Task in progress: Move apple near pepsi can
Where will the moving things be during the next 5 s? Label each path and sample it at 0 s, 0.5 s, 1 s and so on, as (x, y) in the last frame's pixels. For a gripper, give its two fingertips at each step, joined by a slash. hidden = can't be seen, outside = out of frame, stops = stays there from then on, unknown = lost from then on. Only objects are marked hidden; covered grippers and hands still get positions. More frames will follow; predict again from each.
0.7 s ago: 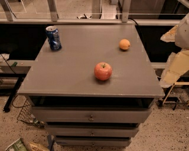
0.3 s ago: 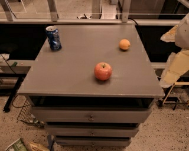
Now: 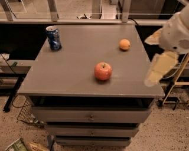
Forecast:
red apple: (103, 71) (103, 71) (103, 71) (103, 71) (103, 71) (104, 64) (101, 56) (96, 48) (91, 40) (81, 38) (76, 41)
robot gripper: (148, 83)/(146, 42) (118, 83)/(117, 48) (101, 82)/(101, 55) (94, 81)/(94, 60) (92, 79)/(93, 64) (93, 70)/(94, 56) (90, 61)/(91, 48) (85, 52)/(87, 40) (79, 43)/(83, 31) (70, 41)/(74, 30) (66, 44)/(70, 33)

